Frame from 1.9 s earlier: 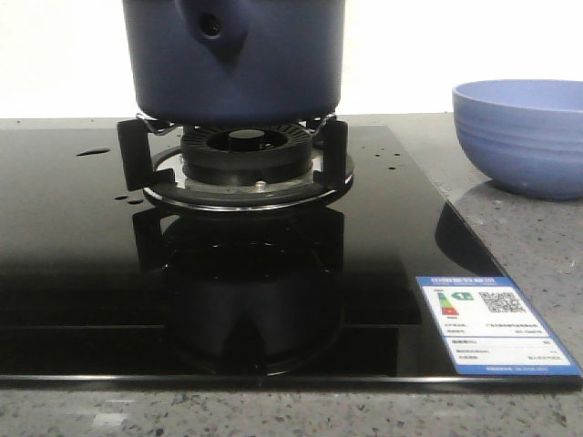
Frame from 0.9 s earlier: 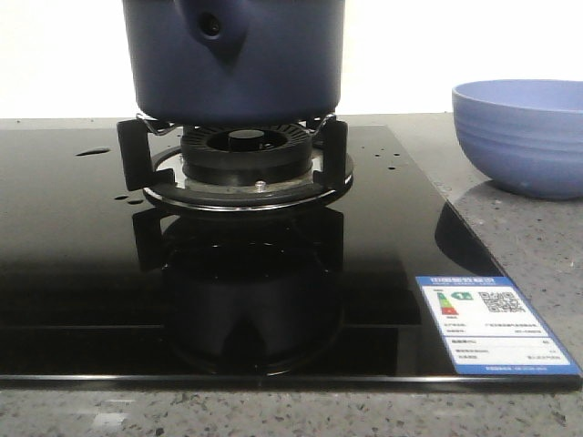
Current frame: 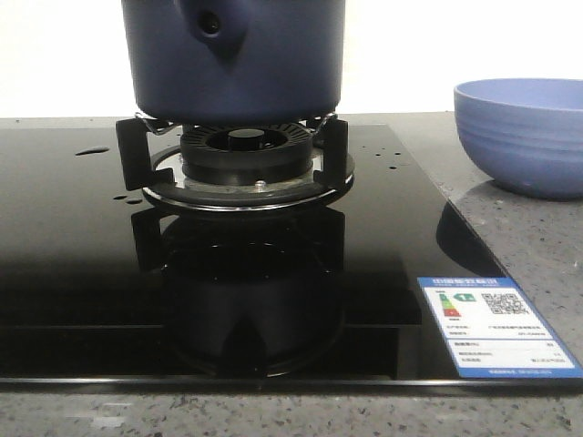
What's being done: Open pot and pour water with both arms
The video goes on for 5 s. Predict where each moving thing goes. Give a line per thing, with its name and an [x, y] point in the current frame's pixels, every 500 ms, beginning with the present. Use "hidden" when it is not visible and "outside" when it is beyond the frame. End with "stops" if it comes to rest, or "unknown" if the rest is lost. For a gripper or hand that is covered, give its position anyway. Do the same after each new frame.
light blue ribbed bowl: [541, 137] [541, 137] [541, 137] [541, 137] [541, 137] [541, 137] [541, 137] [541, 137] [541, 137] [536, 114] [529, 85]

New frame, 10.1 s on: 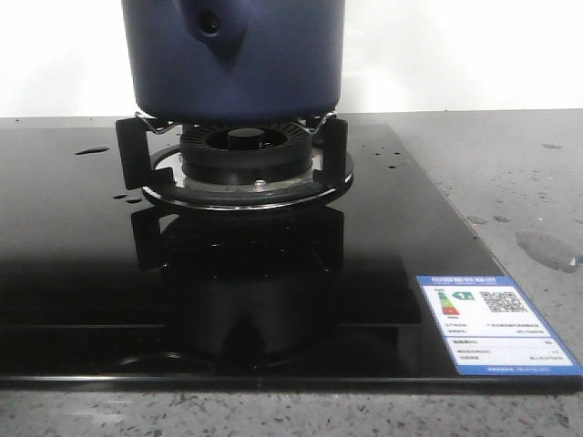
light blue ribbed bowl: hidden [558, 48] [548, 112] [550, 128] [550, 135] stops

